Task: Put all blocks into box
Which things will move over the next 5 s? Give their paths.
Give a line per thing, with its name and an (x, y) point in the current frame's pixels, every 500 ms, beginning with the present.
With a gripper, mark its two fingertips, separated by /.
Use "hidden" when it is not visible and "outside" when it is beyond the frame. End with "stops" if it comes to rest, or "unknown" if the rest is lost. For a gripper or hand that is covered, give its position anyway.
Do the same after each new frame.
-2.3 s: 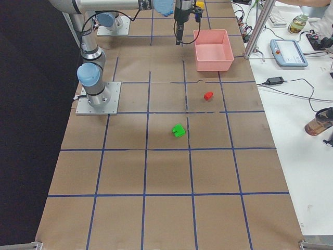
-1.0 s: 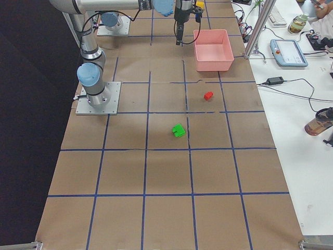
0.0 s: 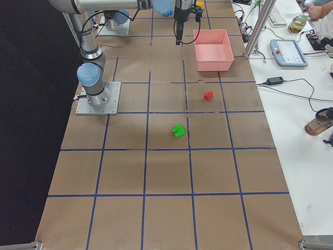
green block: (178, 130) (178, 130) (178, 130) (178, 130) (178, 130) (178, 130) (179, 130) (179, 130) (179, 130) (180, 123) (183, 103)
blue block: (166, 11) (166, 11) (166, 11) (166, 11) (166, 11) (166, 10) (169, 8) (176, 6) (183, 3) (190, 7) (198, 22)
robot's left gripper: outside outside/(168, 0) (167, 6)/(171, 10) (167, 9)/(170, 14) (166, 11)/(170, 15) (167, 12)/(169, 15) (169, 13)/(169, 14) (172, 11)/(173, 11) (182, 6)/(182, 7) (195, 10)/(195, 11) (202, 21)/(202, 22)
robot's right gripper: (178, 35)/(178, 45) (180, 43)/(181, 53) (180, 65)/(186, 77) (182, 102)/(190, 115) (179, 118)/(185, 131) (177, 123)/(185, 135) (176, 124)/(183, 136) (174, 124)/(181, 136) (175, 126)/(180, 135) (182, 123)/(188, 132) (187, 98)/(191, 107)

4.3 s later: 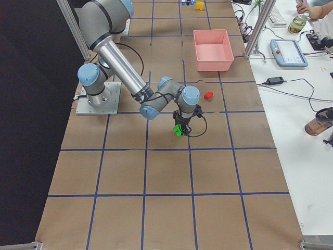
green block: (179, 130) (182, 110) (185, 89) (187, 74) (189, 68) (196, 60) (203, 52) (203, 54) (201, 58) (201, 58) hidden
blue block: (188, 2) (196, 17) (204, 32) (209, 43) stops
robot's left gripper: (191, 7)/(191, 8) (200, 16)/(200, 17) (206, 32)/(206, 33) (206, 36)/(206, 39) (205, 16)/(206, 24) (193, 0)/(195, 7) outside/(189, 1) outside/(193, 3) (198, 2)/(197, 7) (200, 5)/(198, 10) (199, 8)/(199, 10)
robot's right gripper: (179, 126)/(184, 134) (186, 107)/(191, 117) (187, 80)/(190, 89) (187, 71)/(189, 80) (190, 60)/(192, 69) (199, 43)/(200, 51) (205, 46)/(206, 52) (204, 47)/(205, 56) (204, 43)/(205, 51) (204, 46)/(206, 56) (207, 67)/(212, 78)

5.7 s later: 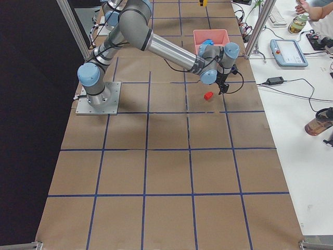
red block: (208, 95) (208, 95) (208, 95) (208, 96) (210, 95) (212, 83) (211, 57) (208, 51) (204, 54) hidden hidden
yellow block: (203, 2) (206, 19) (208, 36) (211, 48) (214, 49) hidden (214, 50) stops
robot's left gripper: (202, 5)/(201, 8) (208, 18)/(207, 21) (209, 35)/(207, 38) (210, 34)/(205, 41) (202, 17)/(196, 25) outside/(183, 4) outside outside stops
robot's right gripper: (211, 85)/(219, 94) (207, 91)/(215, 100) (207, 92)/(214, 100) (209, 93)/(215, 99) (211, 95)/(213, 98) (216, 86)/(219, 89) (218, 57)/(219, 60) (211, 46)/(211, 49) (210, 45)/(210, 51) (205, 36)/(206, 44) (192, 34)/(193, 43)

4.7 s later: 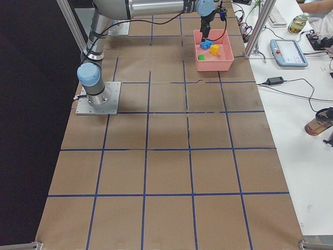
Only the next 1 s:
robot's right gripper: (201, 33)/(202, 42) (185, 35)/(186, 45) (176, 35)/(177, 45)

